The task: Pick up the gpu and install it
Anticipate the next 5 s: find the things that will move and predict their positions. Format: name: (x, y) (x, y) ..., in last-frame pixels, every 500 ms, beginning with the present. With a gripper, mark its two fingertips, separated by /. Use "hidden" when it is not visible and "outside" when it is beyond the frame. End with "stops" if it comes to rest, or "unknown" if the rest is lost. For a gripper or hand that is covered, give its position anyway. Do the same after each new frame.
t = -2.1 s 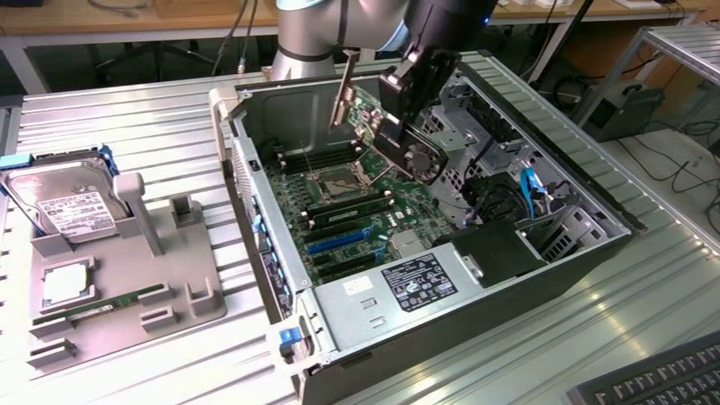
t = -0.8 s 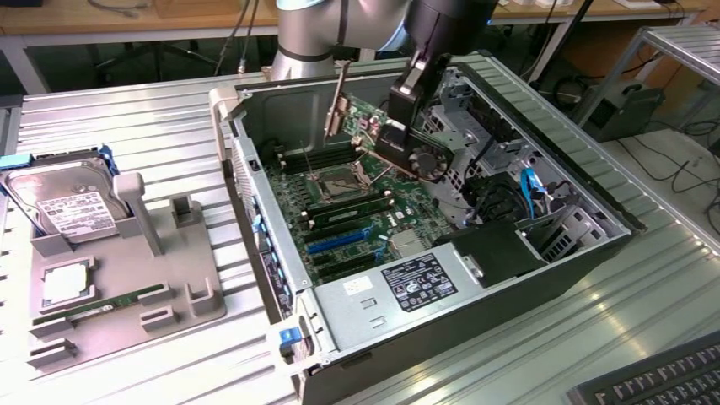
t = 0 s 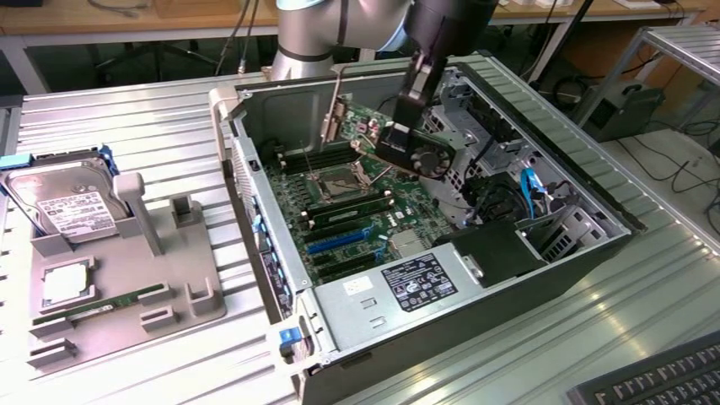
graphics card with black fan: (386, 137) (384, 136) (382, 134) (381, 134) (380, 135) (380, 137) (381, 140) (382, 145) (384, 152) (382, 161) (377, 168)
gripper: (402, 135)/(398, 143) (400, 134)/(398, 142) (398, 133)/(397, 141) (397, 130)/(396, 138) (397, 131)/(398, 140) (398, 132)/(400, 141) (397, 134)/(401, 144) (397, 137)/(401, 146) (398, 144)/(403, 154) (398, 152)/(404, 162) (393, 159)/(398, 169)

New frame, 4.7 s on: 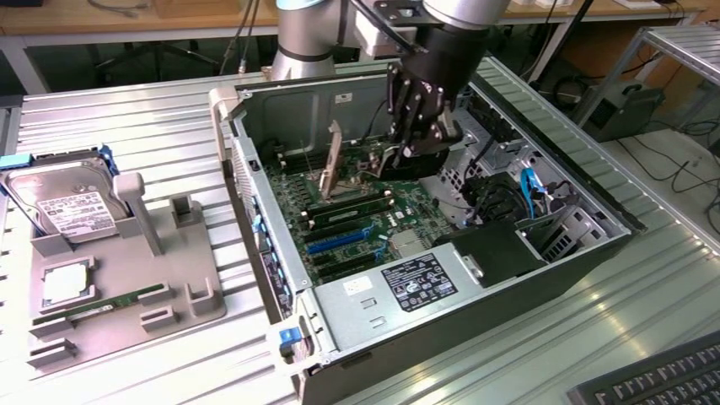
graphics card with black fan: (381, 164) (374, 171) (365, 179) (357, 187) (349, 193) (345, 198) (343, 202) (342, 206) (337, 214) (332, 224) (331, 231)
gripper: (397, 155)/(402, 164) (389, 162)/(394, 172) (380, 170)/(385, 180) (371, 177)/(376, 187) (364, 184)/(369, 194) (359, 189)/(364, 199) (357, 194)/(362, 204) (356, 197)/(361, 207) (352, 207)/(357, 217) (344, 218)/(349, 228) (339, 223)/(344, 233)

